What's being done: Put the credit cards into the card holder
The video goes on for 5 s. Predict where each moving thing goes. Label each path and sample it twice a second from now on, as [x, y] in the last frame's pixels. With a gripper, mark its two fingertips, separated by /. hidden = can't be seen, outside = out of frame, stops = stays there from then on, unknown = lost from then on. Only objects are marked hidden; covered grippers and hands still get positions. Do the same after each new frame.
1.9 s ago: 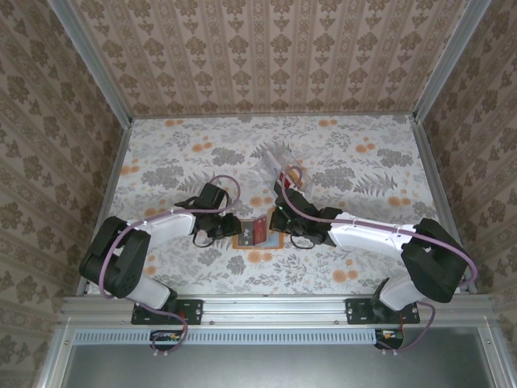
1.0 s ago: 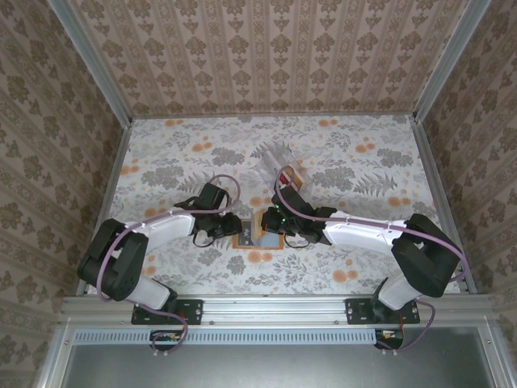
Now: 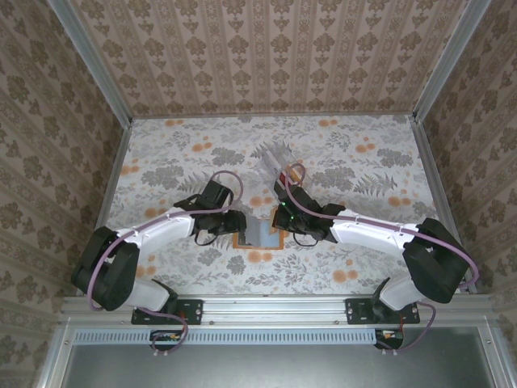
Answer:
yellow credit card: [275, 220] [275, 220] [271, 221] [263, 222] hidden hidden [266, 227] [261, 229] [254, 231] stops
robot's left gripper: [230, 227]/[242, 225] [235, 223]/[248, 222] [230, 223]/[247, 221] [223, 223]/[238, 221] [219, 229]/[226, 226] [225, 226]/[231, 223] [231, 228]/[241, 225] [236, 231]/[243, 229] [236, 231]/[243, 229] [234, 230]/[241, 228] [232, 228]/[239, 227]
robot's right gripper: [278, 218]/[278, 218] [277, 218]/[277, 219] [276, 219]/[277, 219] [266, 220]/[266, 220] [247, 224]/[247, 224] [258, 225]/[259, 225] [271, 224]/[272, 224] [265, 226]/[266, 226] [258, 229]/[258, 229] [251, 229]/[251, 229] [246, 230]/[253, 233]

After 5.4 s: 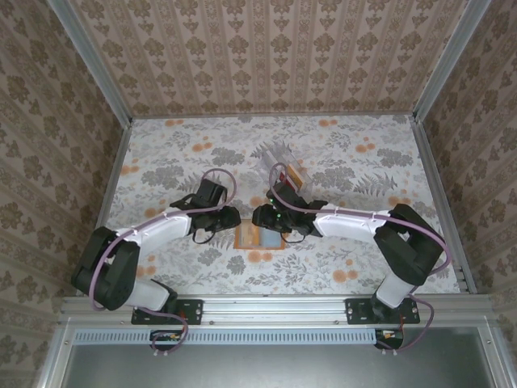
clear plastic card stand: [283, 171] [283, 171] [283, 171] [283, 171] [283, 171] [283, 171] [285, 169] [288, 166] [292, 164] stops
robot's left gripper: [227, 223]/[237, 220] [225, 213]/[237, 208] [219, 209]/[232, 202] [216, 211]/[230, 204] [213, 211]/[227, 204] [212, 211]/[226, 204] [212, 211]/[226, 204] [212, 211]/[227, 204] [213, 212]/[227, 204] [218, 209]/[233, 201] [242, 197]/[251, 188]
robot's right gripper: [256, 219]/[267, 222] [273, 183]/[287, 183] [277, 193]/[290, 191] [279, 190]/[291, 186] [279, 193]/[289, 187] [282, 192]/[290, 186] [286, 187]/[292, 182] [288, 185]/[291, 182] [287, 184]/[288, 183] [287, 189]/[287, 188] [271, 201]/[271, 201]

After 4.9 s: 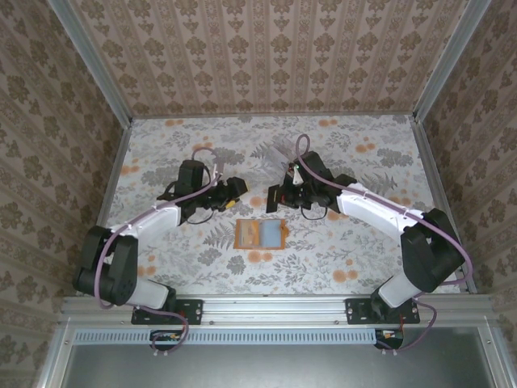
black credit card: [273, 198] [254, 197] [254, 200] [250, 215] [254, 228] [258, 232] [260, 231] [263, 231] [269, 232] stops
robot's left gripper: [238, 198]/[248, 189] [248, 197]/[254, 190] [249, 196]/[251, 194] [245, 206]/[245, 206] [250, 220]/[250, 220] [252, 225]/[253, 225] [256, 225]/[256, 225] [259, 224]/[259, 224] [265, 225]/[266, 225] [265, 229]/[268, 227] [265, 230]/[273, 228]
robot's right gripper: [276, 199]/[277, 199] [260, 197]/[260, 197] [260, 200]/[260, 200] [259, 212]/[262, 213] [277, 226]/[279, 227] [290, 233]/[291, 233] stops

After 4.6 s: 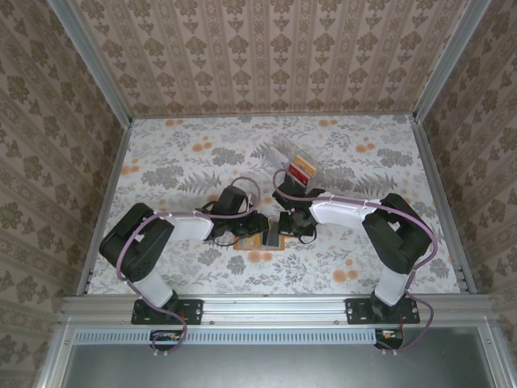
robot's left gripper: [265, 229]/[269, 227] [264, 230]/[273, 227] [252, 228]/[268, 225] [248, 224]/[265, 221] [234, 211]/[253, 206] [223, 208]/[241, 202] stops
robot's right gripper: [288, 234]/[289, 234] [288, 234]/[289, 234] [286, 230]/[291, 231] [286, 212]/[298, 213] [290, 179]/[301, 176] [292, 181]/[301, 176] [294, 185]/[301, 178] [295, 180]/[301, 173] [297, 179]/[301, 174] [298, 176]/[301, 173] [297, 179]/[298, 179]

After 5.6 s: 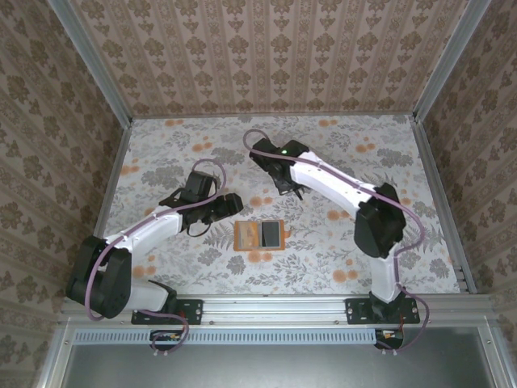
black credit card: hidden [282, 207] [280, 222] [280, 225] [276, 222] [271, 218] [269, 217] [267, 218] [265, 218] [263, 224] [263, 229]
robot's left gripper: [221, 213]/[239, 206] [220, 222]/[238, 215] [224, 228]/[239, 222] [230, 231]/[241, 227] [232, 232]/[242, 229] [232, 232]/[242, 229] [233, 232]/[243, 229] [232, 231]/[242, 228] [225, 226]/[237, 223] [229, 225]/[240, 222] [234, 232]/[242, 230]
robot's right gripper: [298, 181]/[299, 181] [288, 217]/[289, 217] [285, 222]/[285, 222] [282, 224]/[283, 224] [280, 221]/[281, 221] [274, 216]/[275, 216] [267, 218]/[267, 218] [268, 221]/[268, 221] [270, 218]/[270, 218] [266, 222]/[266, 222] [269, 229]/[269, 229]

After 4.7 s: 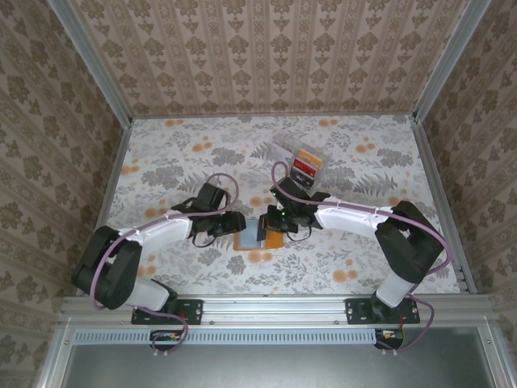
black credit card: [263, 227] [263, 230] [261, 231] [261, 233] [259, 236] [253, 236] [250, 235] stops
robot's right gripper: [266, 226]/[267, 226] [267, 229]/[267, 229] [265, 232]/[265, 232] [267, 235]/[267, 235] [267, 236]/[267, 236] [260, 236]/[260, 236] [253, 234]/[255, 235] [258, 236]/[261, 237] [253, 234]/[255, 235] [261, 233]/[263, 234] [257, 235]/[260, 236]

